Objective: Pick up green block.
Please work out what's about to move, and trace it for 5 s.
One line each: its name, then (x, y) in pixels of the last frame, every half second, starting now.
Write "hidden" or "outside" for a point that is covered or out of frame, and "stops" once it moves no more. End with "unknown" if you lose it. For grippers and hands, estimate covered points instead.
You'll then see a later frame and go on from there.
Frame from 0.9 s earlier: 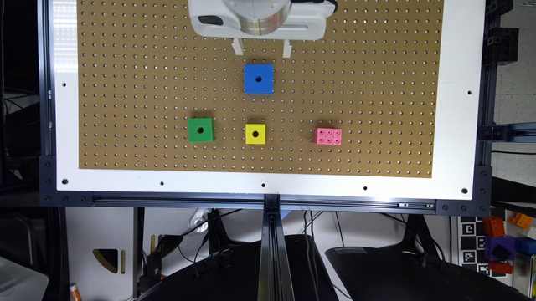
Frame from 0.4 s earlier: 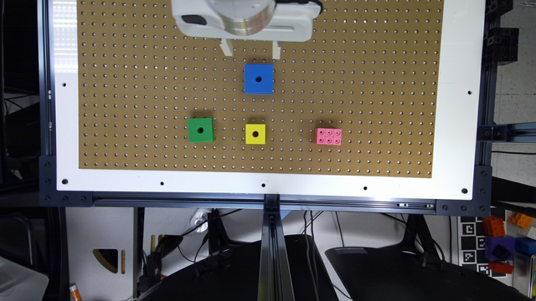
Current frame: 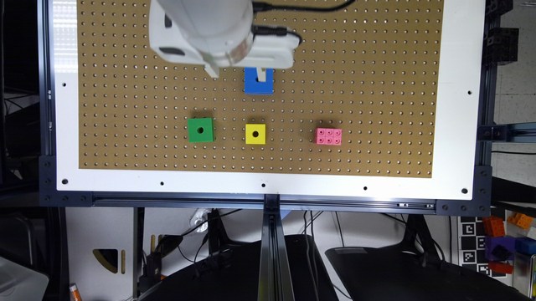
gripper: (238, 73) (218, 100) (175, 113) (178, 114) (187, 119) (196, 128) (201, 130) (203, 132) (203, 132) (203, 132) (196, 131)

